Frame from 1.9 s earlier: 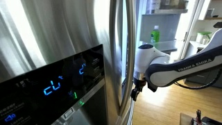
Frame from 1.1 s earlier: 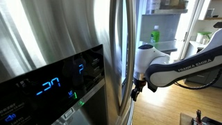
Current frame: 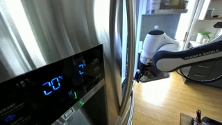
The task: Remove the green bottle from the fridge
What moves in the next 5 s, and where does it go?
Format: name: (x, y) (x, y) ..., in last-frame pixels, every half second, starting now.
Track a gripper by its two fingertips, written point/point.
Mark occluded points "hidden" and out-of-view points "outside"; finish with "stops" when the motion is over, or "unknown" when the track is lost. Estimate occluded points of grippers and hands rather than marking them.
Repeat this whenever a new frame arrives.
gripper: (145, 75)/(138, 81) (145, 75)/(138, 81) (145, 71)/(137, 77) (147, 53)/(138, 57) (150, 45)/(139, 48) (157, 35)/(146, 39) (164, 30)/(152, 34) (166, 30)/(154, 34) (163, 31)/(152, 34) (160, 34)/(150, 36) (157, 34)/(150, 36)

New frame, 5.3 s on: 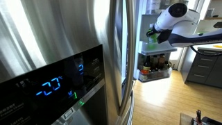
green bottle: (152, 37) (151, 34) (151, 32) (149, 31) (146, 30) (142, 32) (138, 43) (129, 47) (127, 48) (126, 50) hidden
gripper: (156, 32)/(149, 35) (154, 28)/(148, 34) (151, 26)/(147, 33) (149, 24)/(146, 32) (147, 21)/(144, 30) (142, 23)/(138, 32) (138, 34)/(133, 41) (131, 41)/(126, 45) (130, 42)/(124, 46) (129, 43)/(124, 47) (121, 51)/(117, 55)

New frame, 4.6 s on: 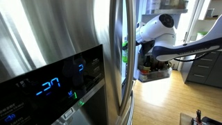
gripper: (128, 44)/(123, 48) (120, 53)/(115, 56) (115, 60)/(111, 63) (111, 64)/(106, 68) (109, 69)/(105, 73) (108, 70)/(104, 74) (107, 71)/(103, 75) (108, 70)/(102, 76) (107, 69)/(102, 74) (108, 64)/(102, 70) (112, 58)/(105, 63)

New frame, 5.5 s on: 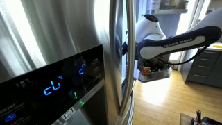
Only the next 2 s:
gripper: (123, 54)/(116, 60) (137, 52)/(131, 57) (146, 51)/(140, 56) (158, 51)/(151, 55) (159, 51)/(152, 56)

